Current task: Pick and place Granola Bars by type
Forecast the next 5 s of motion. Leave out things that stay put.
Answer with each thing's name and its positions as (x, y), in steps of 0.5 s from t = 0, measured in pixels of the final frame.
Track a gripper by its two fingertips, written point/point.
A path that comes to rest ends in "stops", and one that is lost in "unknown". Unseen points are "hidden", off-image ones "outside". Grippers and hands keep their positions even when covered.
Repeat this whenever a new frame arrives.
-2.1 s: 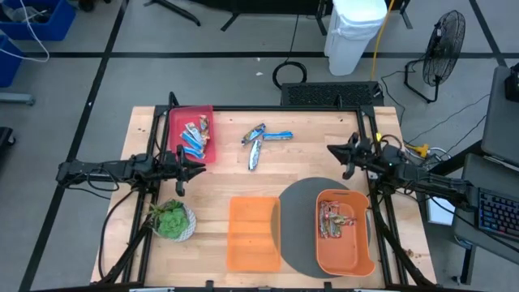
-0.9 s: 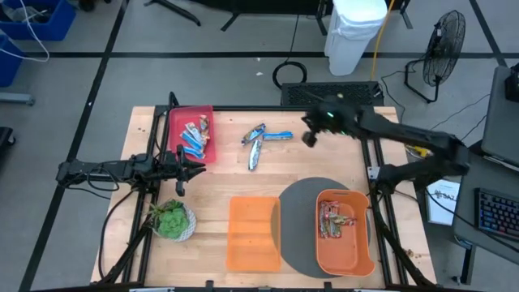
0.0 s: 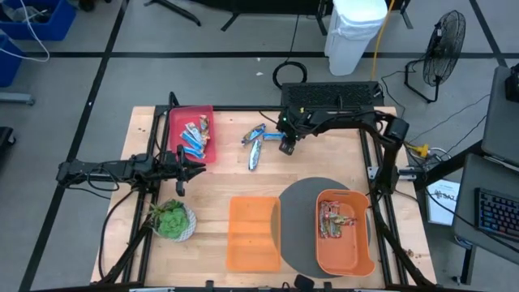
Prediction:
blue granola bar: (277, 135) (277, 136) (274, 139) (263, 157) (261, 203) (266, 245) (263, 261) (255, 249) (252, 238) stops
robot's right gripper: (283, 138)/(286, 132) (284, 136)/(286, 133) (282, 133)/(282, 133) (270, 150)/(270, 150) (266, 193)/(266, 193) (270, 237)/(270, 237) (262, 256)/(262, 256) (251, 233)/(251, 233) (251, 227)/(251, 227) stops

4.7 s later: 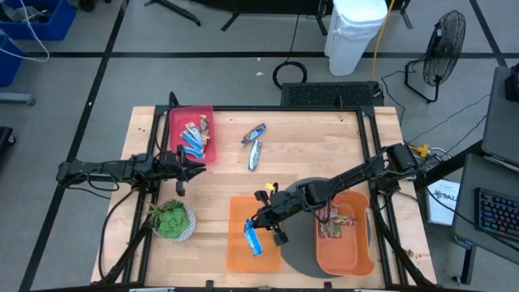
robot's right gripper: (251, 227)/(251, 227) (252, 231)/(250, 223) (251, 192)/(250, 182) (265, 119)/(268, 112) (262, 129)/(265, 122) (262, 128)/(266, 122) (260, 131)/(264, 126) (260, 129)/(263, 124) (263, 123)/(267, 119) (263, 115)/(268, 111) (268, 117)/(273, 114)

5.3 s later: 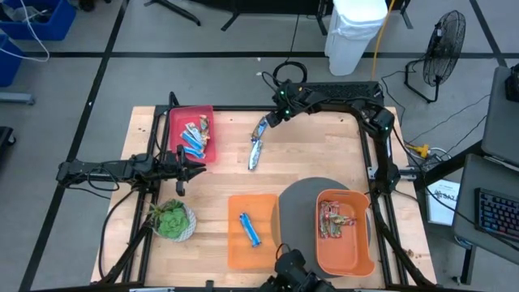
dark blue and silver granola bar: (259, 129) (259, 130) (258, 130) (258, 131) (258, 131) (259, 131) (255, 129) (251, 159) (250, 206) (259, 235) (257, 236)
robot's right gripper: (269, 118)/(274, 116) (264, 119)/(269, 116) (265, 119)/(270, 117) (265, 121)/(270, 119) (263, 120)/(267, 118) (266, 118)/(266, 118) (257, 117)/(257, 117) (245, 145)/(245, 145) (250, 197)/(250, 197) (259, 229)/(259, 229) (259, 231)/(259, 231)

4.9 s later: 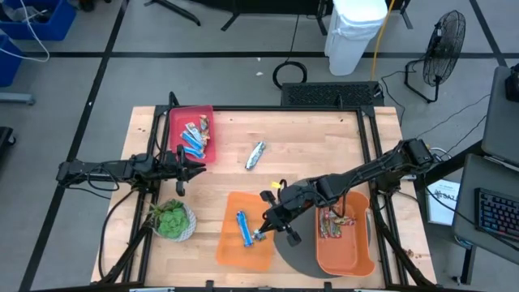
dark blue and silver granola bar: (258, 236) (251, 229) (244, 214) (239, 201) (241, 200) (241, 203) (248, 207) (256, 213) (259, 215) (257, 219) (257, 220)
robot's right gripper: (260, 231)/(260, 231) (255, 229)/(255, 229) (251, 212)/(251, 212) (244, 196)/(244, 196) (244, 192)/(244, 192) (242, 196)/(242, 196) (251, 207)/(251, 207) (258, 221)/(258, 221) (262, 225)/(262, 225) (260, 228)/(259, 222) (258, 184)/(258, 176)

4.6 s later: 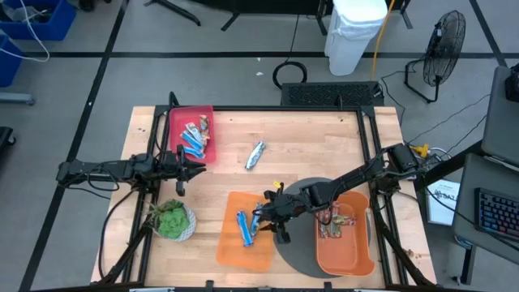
silver and light blue granola bar: (255, 156) (255, 156) (255, 156) (255, 156) (254, 157) (253, 159) (252, 156) (247, 157) (258, 184) (269, 212) (278, 236)
robot's right gripper: (259, 228)/(257, 222) (262, 165)/(263, 158) (273, 132)/(277, 124) (264, 145)/(268, 139) (259, 145)/(263, 140) (258, 150)/(262, 145) (255, 143)/(255, 143) (248, 138)/(248, 138) (254, 149)/(254, 149) (272, 187)/(271, 187) (280, 225)/(280, 225)

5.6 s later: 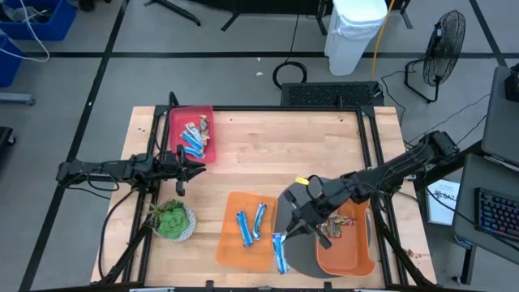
silver and light blue granola bar: (280, 253) (270, 242) (260, 231) (251, 220) stops
robot's right gripper: (282, 238)/(282, 238) (271, 229)/(271, 228) (250, 217)/(250, 217) (250, 205)/(250, 204) (250, 207)/(250, 202) (264, 200)/(263, 195) (296, 183)/(296, 178) (319, 171)/(319, 166) (332, 165)/(332, 160) stops

